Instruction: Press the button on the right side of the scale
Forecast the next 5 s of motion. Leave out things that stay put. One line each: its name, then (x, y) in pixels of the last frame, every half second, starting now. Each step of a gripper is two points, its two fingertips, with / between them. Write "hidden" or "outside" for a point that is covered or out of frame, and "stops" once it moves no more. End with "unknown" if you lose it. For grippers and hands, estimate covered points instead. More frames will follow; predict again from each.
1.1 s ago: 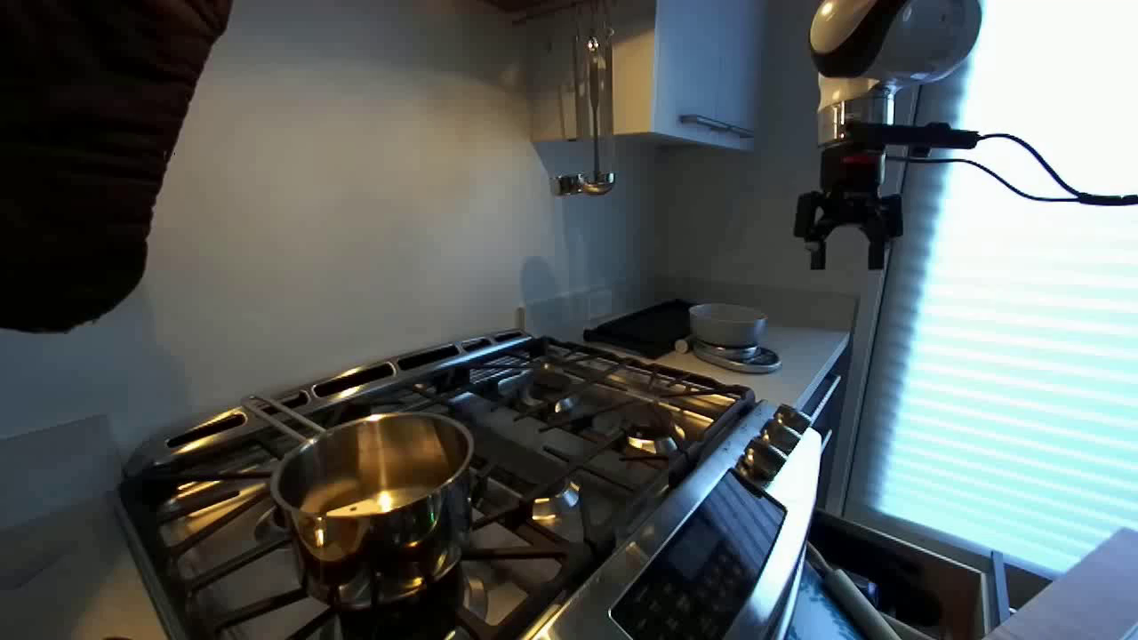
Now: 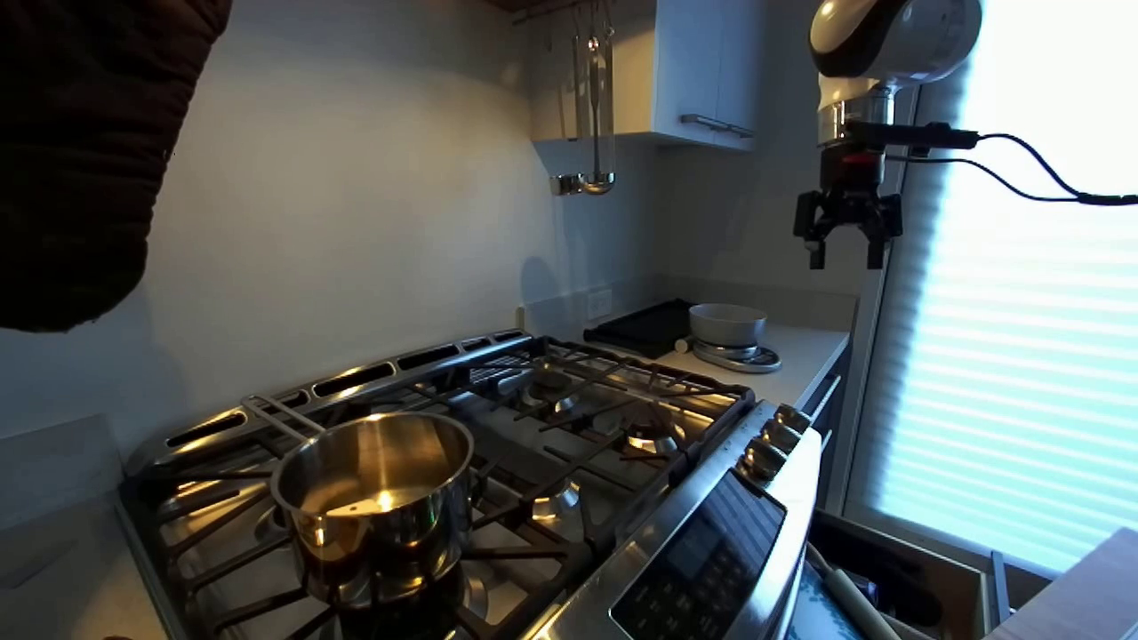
gripper: (873, 269)/(820, 270) (868, 269)/(831, 267) (830, 283)/(810, 284) (801, 294)/(787, 300) (799, 297)/(785, 303) (795, 301)/(782, 307) (793, 321)/(787, 325) (784, 341)/(784, 341) (774, 344)/(774, 344) (768, 348)/(768, 348) (767, 352)/(767, 352)

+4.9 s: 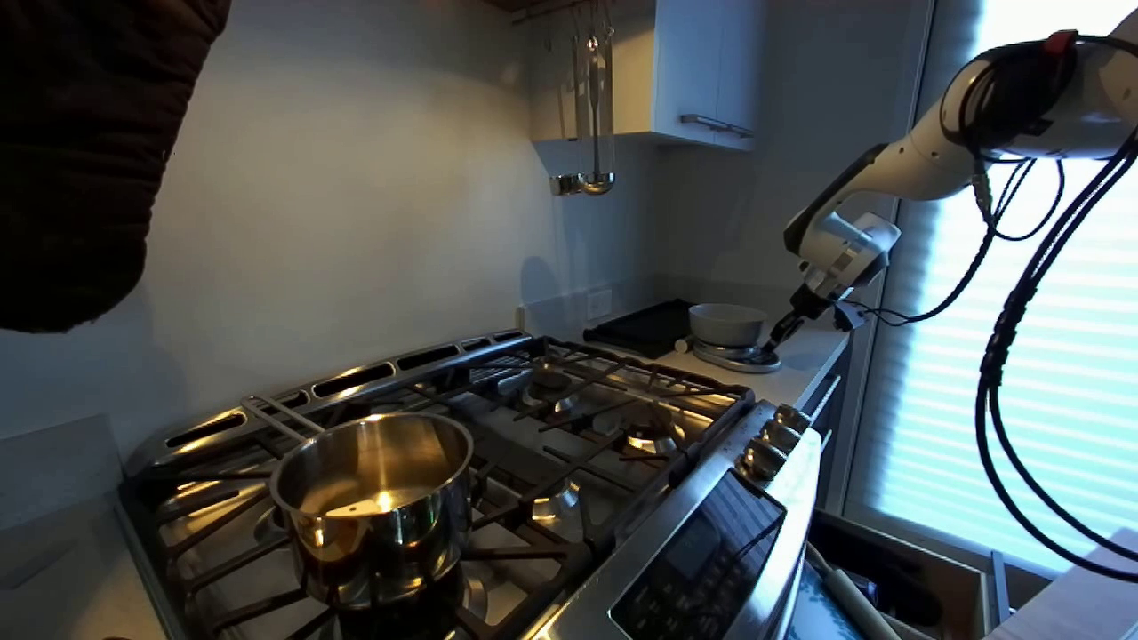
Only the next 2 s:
gripper: (767, 352)/(767, 352) (767, 352)/(767, 352) (767, 352)/(767, 353) (773, 342)/(773, 342) (811, 328)/(810, 329)

